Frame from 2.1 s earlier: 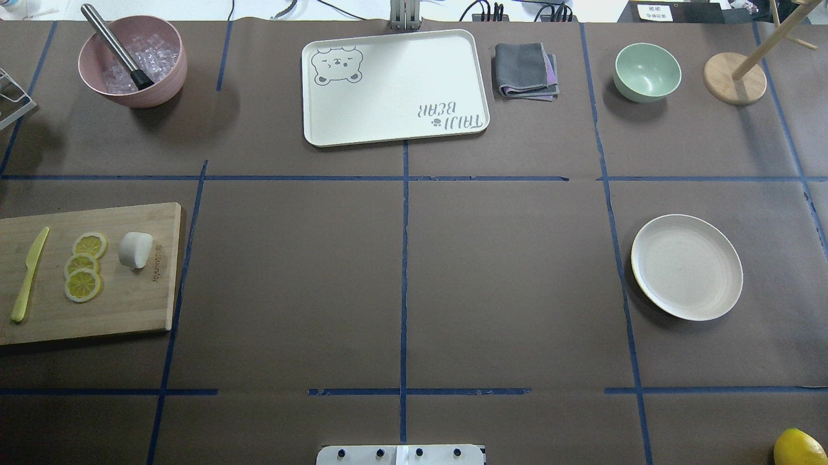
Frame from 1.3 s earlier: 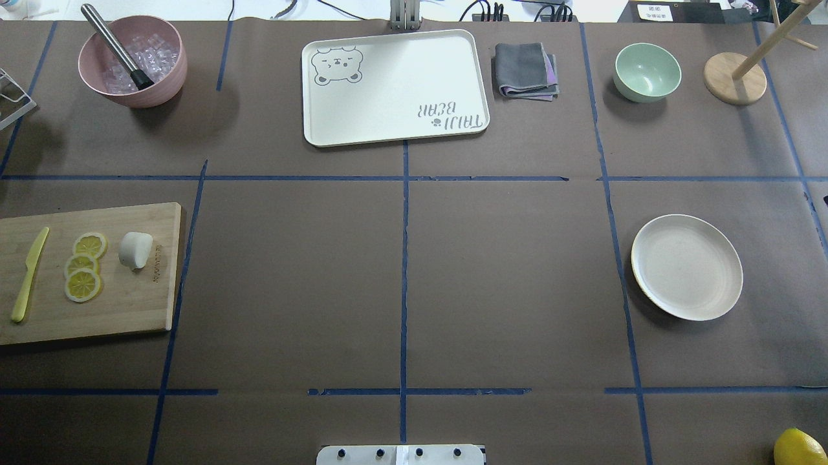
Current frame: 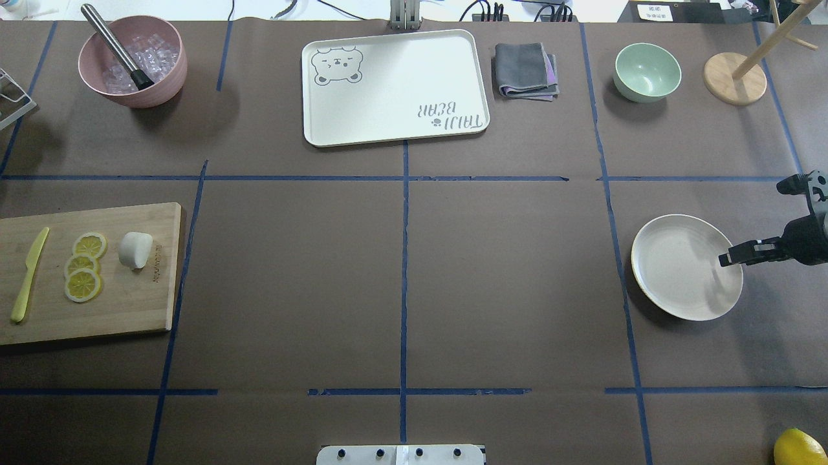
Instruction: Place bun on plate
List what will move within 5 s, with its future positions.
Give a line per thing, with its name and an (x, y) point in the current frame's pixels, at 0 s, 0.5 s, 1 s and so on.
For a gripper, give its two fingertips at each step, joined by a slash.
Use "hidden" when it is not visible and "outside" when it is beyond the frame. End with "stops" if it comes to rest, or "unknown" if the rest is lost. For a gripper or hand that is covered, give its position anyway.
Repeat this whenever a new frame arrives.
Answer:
round white plate: (687, 267) (684, 269) (612, 229) (531, 184) (476, 206) (423, 236) (405, 245) stops
robot's right gripper: (718, 261)/(746, 259) (726, 263)/(728, 262) (690, 237)/(692, 237) (588, 181)/(590, 181) (487, 206)/(488, 206) (456, 243)/(458, 244) (444, 242)/(466, 245) (476, 203)/(520, 211) (608, 147)/(651, 145) (771, 144)/(813, 134) outside

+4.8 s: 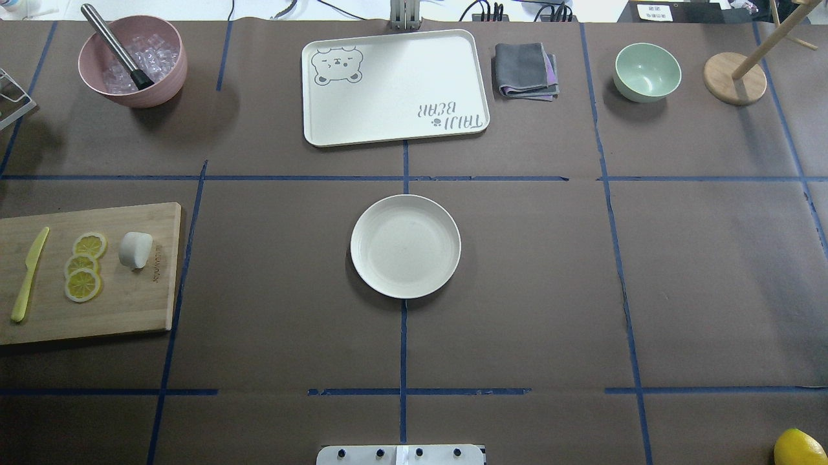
white bun: (136, 249) (136, 249) (136, 249) (136, 249) (136, 249) (136, 249) (134, 249) (132, 249) (207, 240) (284, 231) (352, 226)
robot's left gripper: outside outside outside (53, 217)/(101, 223) (88, 236)/(133, 244) (106, 246)/(150, 254) (116, 245)/(157, 254) (132, 245)/(146, 249) (154, 233)/(168, 236) (242, 211)/(257, 212) (359, 225)/(375, 224)

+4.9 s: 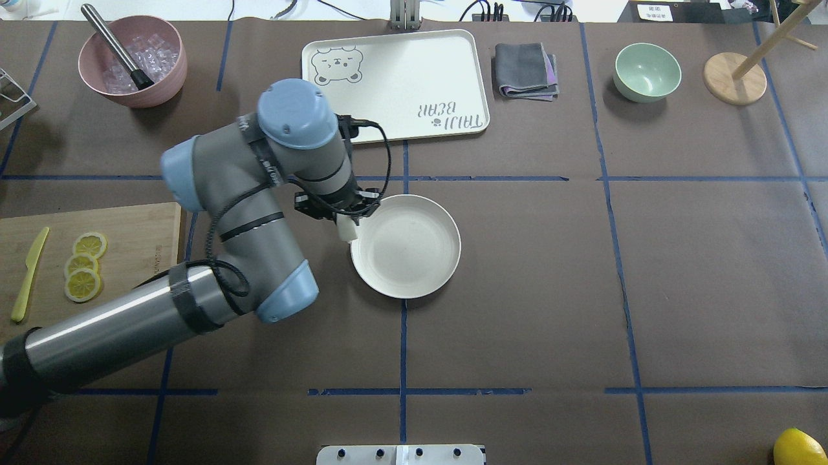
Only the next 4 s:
white bun: (347, 223) (378, 236) (408, 248) stops
robot's left gripper: (341, 222)/(357, 221) (397, 245)/(415, 244) (387, 241)/(425, 238) (340, 210)/(387, 208) (165, 179)/(212, 188) outside outside outside outside

